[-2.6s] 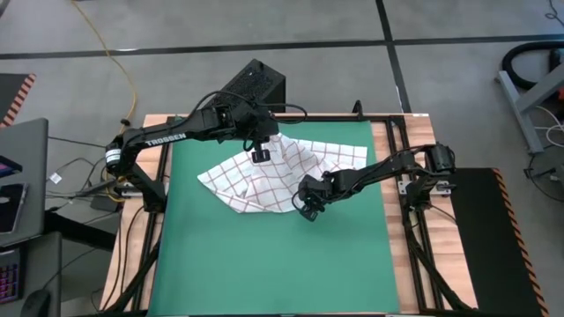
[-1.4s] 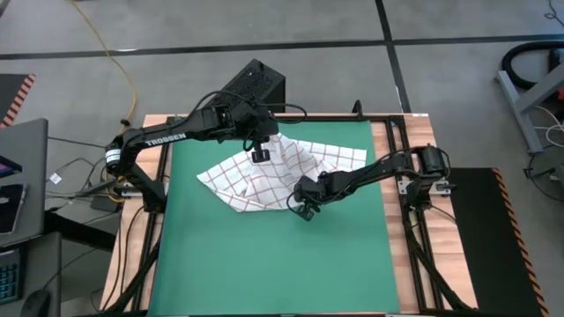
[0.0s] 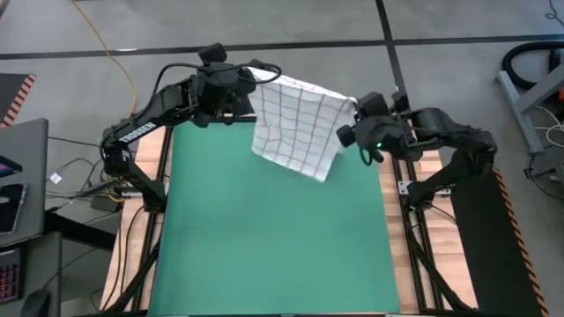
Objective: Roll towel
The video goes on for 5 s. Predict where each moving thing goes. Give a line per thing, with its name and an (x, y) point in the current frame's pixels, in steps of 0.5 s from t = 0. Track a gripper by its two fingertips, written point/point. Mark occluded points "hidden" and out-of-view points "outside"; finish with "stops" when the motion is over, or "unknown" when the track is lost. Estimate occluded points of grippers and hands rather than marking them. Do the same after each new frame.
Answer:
white checkered towel: (300, 123) (293, 124) (289, 126) (288, 118) (279, 88) (277, 97) (276, 115) (275, 135) (278, 159) (280, 183) (280, 183)
robot's left gripper: (239, 64)/(239, 64) (246, 70)/(246, 70) (238, 72)/(238, 72) (225, 63)/(225, 63) (221, 32)/(221, 32) (225, 48)/(225, 48) (225, 42)/(225, 42) (230, 130)/(230, 130) (240, 183)/(240, 183) (237, 183)/(241, 188) (235, 207)/(237, 212)
robot's right gripper: (353, 102)/(354, 101) (340, 99)/(341, 98) (338, 99)/(339, 98) (347, 85)/(348, 84) (332, 51)/(333, 50) (330, 56)/(330, 55) (322, 49)/(323, 48) (307, 157)/(307, 156) (307, 207)/(307, 206) (302, 212)/(302, 211) (300, 217)/(300, 215)

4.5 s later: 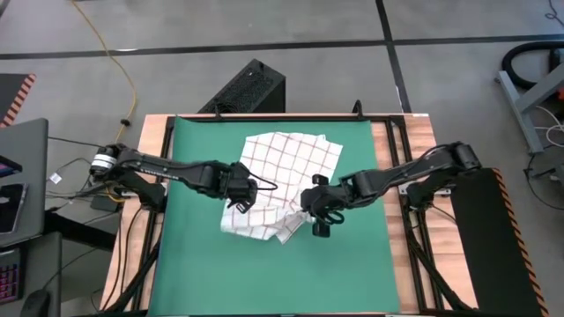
robot's left gripper: (237, 183)/(241, 188) (235, 207)/(237, 212) (235, 226)/(235, 232) (231, 229)/(231, 235) (231, 226)/(230, 231) (230, 225)/(230, 225) (235, 197)/(235, 197) (233, 179)/(233, 179) (232, 171)/(232, 171) stops
robot's right gripper: (302, 212)/(302, 211) (300, 217)/(300, 215) (300, 217)/(300, 216) (300, 216)/(300, 215) (300, 216)/(300, 215) (301, 216)/(300, 215) (292, 215)/(292, 214) (278, 219)/(277, 217) (283, 237)/(280, 229) (286, 253)/(281, 239) (280, 254)/(276, 240)

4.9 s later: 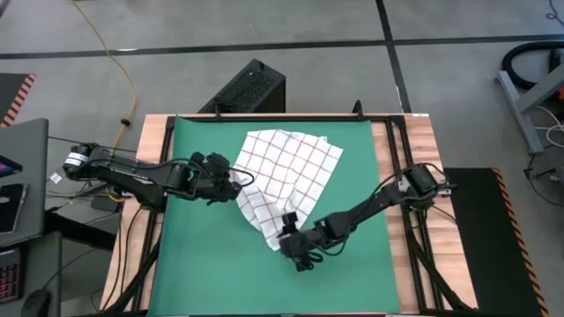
white checkered towel: (285, 180) (285, 180) (284, 178) (278, 164) (271, 145) (270, 127) (263, 114) (260, 128) (262, 156) (265, 185) (271, 195)
robot's left gripper: (231, 167)/(231, 167) (231, 168)/(231, 168) (233, 172)/(233, 172) (226, 146)/(226, 146) (201, 91)/(201, 91) (189, 72)/(189, 72) (199, 69)/(199, 69) (216, 146)/(216, 146) (212, 145)/(212, 145) (206, 144)/(206, 144) (221, 147)/(222, 147)
robot's right gripper: (280, 252)/(276, 238) (283, 250)/(280, 236) (289, 231)/(289, 230) (303, 176)/(303, 176) (314, 128)/(314, 127) (319, 94)/(319, 94) (307, 90)/(307, 89) (305, 180)/(305, 180) (320, 165)/(320, 165) (312, 161)/(313, 160) (313, 144)/(313, 144)

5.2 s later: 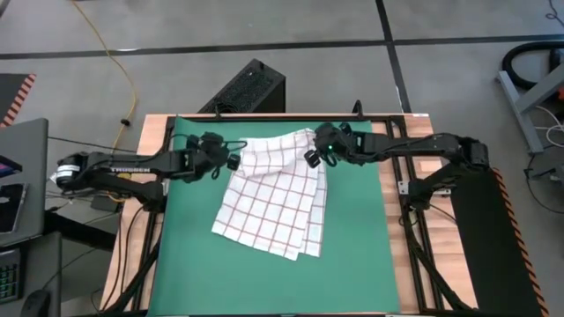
robot's left gripper: (224, 139)/(228, 141) (244, 171)/(248, 174) (241, 211)/(242, 215) (237, 223)/(238, 227) (233, 230)/(233, 235) (232, 231)/(232, 235) (231, 230)/(231, 235) (230, 232)/(230, 236) (229, 231)/(230, 235) (225, 246)/(225, 246) (227, 244)/(227, 244)
robot's right gripper: (313, 139)/(315, 138) (323, 143)/(331, 138) (305, 218)/(304, 207) (290, 259)/(287, 247) (292, 256)/(290, 247) (286, 253)/(286, 252) (287, 272)/(283, 258) (287, 271)/(283, 258) (285, 257)/(285, 255) (274, 242)/(274, 241) (263, 209)/(264, 208)

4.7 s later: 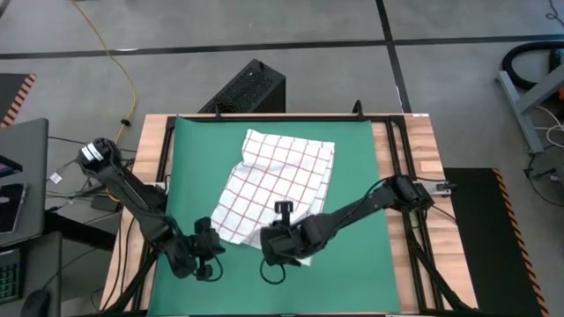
robot's left gripper: (226, 252)/(226, 252) (226, 236)/(226, 236) (222, 233)/(222, 233) (218, 232)/(218, 232) stops
robot's right gripper: (270, 226)/(270, 225) (262, 206)/(263, 206) (278, 213)/(278, 213) (296, 232)/(297, 231) (300, 249)/(300, 248) (303, 255)/(303, 254) (304, 260)/(304, 256) (307, 265)/(307, 256) (309, 262)/(307, 252) (309, 260)/(305, 251) (307, 257)/(301, 249)

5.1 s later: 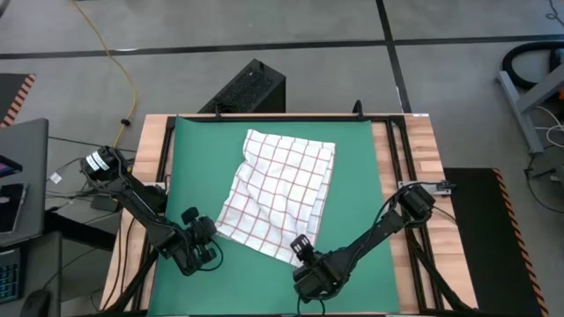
robot's left gripper: (216, 233)/(216, 233) (216, 233)/(216, 233) (216, 237)/(216, 237) (225, 248)/(225, 248) (225, 243)/(225, 243) (225, 243)/(225, 243) (225, 243)/(225, 243) (224, 241)/(224, 241) (225, 249)/(225, 249) (225, 243)/(225, 243) (225, 241)/(225, 241)

